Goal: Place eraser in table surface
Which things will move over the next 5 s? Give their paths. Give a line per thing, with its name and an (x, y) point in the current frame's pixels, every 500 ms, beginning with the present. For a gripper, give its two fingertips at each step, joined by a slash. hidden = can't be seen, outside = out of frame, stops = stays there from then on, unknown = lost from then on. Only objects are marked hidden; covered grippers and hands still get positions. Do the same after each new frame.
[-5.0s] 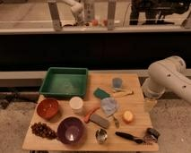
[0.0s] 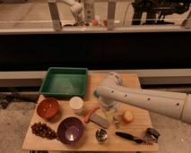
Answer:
grey eraser: (99, 121) (99, 121) (99, 121) (99, 121) (100, 121) (100, 120) (101, 120) (102, 120) (102, 120) stops
robot's right gripper: (110, 118)/(101, 100) (108, 118)/(99, 100) (107, 118)/(98, 101) (108, 118)/(94, 103) (108, 116)/(88, 111) (107, 113)/(88, 118) (108, 113)/(90, 119) (108, 116)/(90, 119) (105, 116)/(96, 119) (101, 117)/(99, 117) (102, 114)/(100, 114)

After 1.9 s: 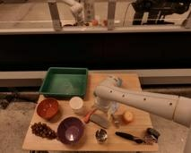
grey eraser: (99, 121) (100, 120) (101, 120) (101, 120) (102, 120) (103, 120) (103, 120) (104, 118) (104, 117) (105, 115) (105, 114)
robot's right gripper: (108, 117)/(89, 109) (107, 114)/(88, 117) (108, 113)/(90, 119) (109, 115)/(91, 120) (106, 116)/(94, 119) (101, 117)/(99, 117) (102, 114)/(100, 115) (105, 113)/(98, 114) (106, 111)/(97, 113) (103, 110)/(101, 110) (103, 108)/(102, 109)

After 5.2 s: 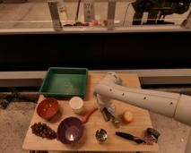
grey eraser: (105, 114) (107, 113) (107, 113) (108, 112) (108, 112) (108, 111) (108, 111) (108, 113) (106, 117) (104, 119) (103, 120)
robot's right gripper: (103, 108)/(102, 108) (104, 107)/(103, 108) (104, 107)/(103, 107) (105, 106)/(104, 107) (105, 106)/(104, 106) (106, 106)/(105, 106) (106, 105)/(105, 106) (105, 108)/(104, 108) (106, 111)/(100, 113) (109, 112)/(93, 116) (108, 112)/(91, 118)

